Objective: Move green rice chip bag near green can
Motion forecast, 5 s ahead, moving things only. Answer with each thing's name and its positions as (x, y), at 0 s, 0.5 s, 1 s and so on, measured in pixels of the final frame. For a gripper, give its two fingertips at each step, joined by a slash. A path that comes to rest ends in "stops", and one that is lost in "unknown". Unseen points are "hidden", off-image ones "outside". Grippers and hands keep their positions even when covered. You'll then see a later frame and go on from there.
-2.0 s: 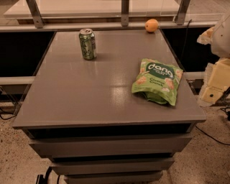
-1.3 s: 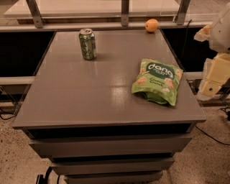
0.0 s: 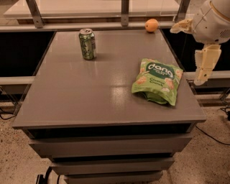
robot gripper: (171, 31)/(197, 84) (170, 33)/(194, 86) (167, 37)/(190, 92) (165, 40)/(188, 96) (160, 43)/(186, 98) (152, 50)/(184, 100) (143, 58)/(181, 102) (138, 62)/(180, 101) (133, 66)/(179, 100) (130, 70)/(179, 100) (128, 72)/(178, 101)

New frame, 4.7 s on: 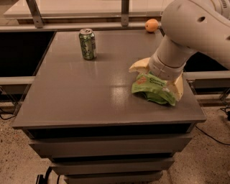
green rice chip bag: (157, 82) (157, 82) (157, 82) (157, 82) (157, 82) (157, 82) (157, 82) (158, 80) (161, 75) (167, 62) (174, 45)
robot gripper: (129, 71)/(178, 101) (128, 73)/(177, 101) (129, 72)/(177, 101) (131, 71)/(177, 99) (135, 72)/(175, 98) (139, 74)/(173, 98) (142, 75)/(171, 97) (144, 73)/(171, 94) (148, 67)/(174, 89) (157, 55)/(180, 77) (165, 36)/(187, 63)

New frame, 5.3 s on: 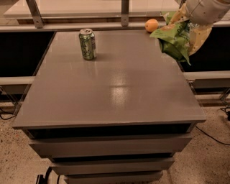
green rice chip bag: (175, 37) (162, 31) (147, 29) (133, 31) (120, 33) (114, 37) (111, 41) (110, 43) (109, 46) (106, 46) (107, 52)
robot gripper: (168, 27)/(189, 55) (156, 21)/(175, 51) (142, 20)/(157, 51) (128, 22)/(142, 52) (117, 24)/(131, 53) (110, 28)/(123, 54) (106, 32)/(119, 57) (104, 35)/(117, 59) (102, 37)/(115, 60) (99, 38)/(111, 61) (97, 33)/(115, 66)

